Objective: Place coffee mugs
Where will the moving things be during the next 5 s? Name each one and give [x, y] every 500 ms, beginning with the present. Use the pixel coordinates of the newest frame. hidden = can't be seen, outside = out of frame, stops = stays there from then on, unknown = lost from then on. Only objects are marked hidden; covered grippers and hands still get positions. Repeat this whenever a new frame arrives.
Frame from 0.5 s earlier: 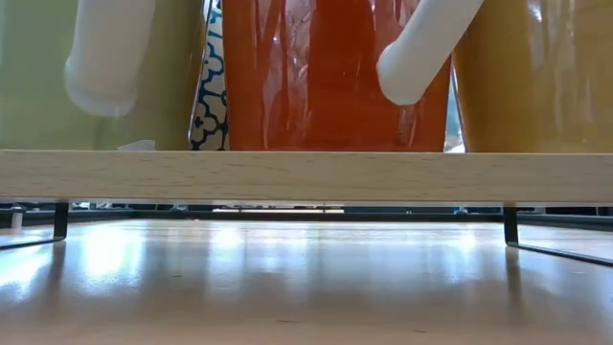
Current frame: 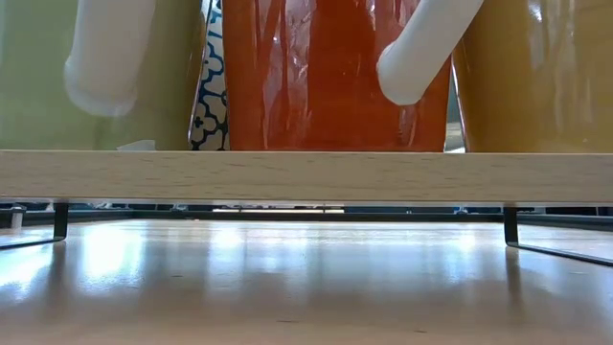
dark gray-green mug: [451, 79] [453, 91] [454, 103] stops

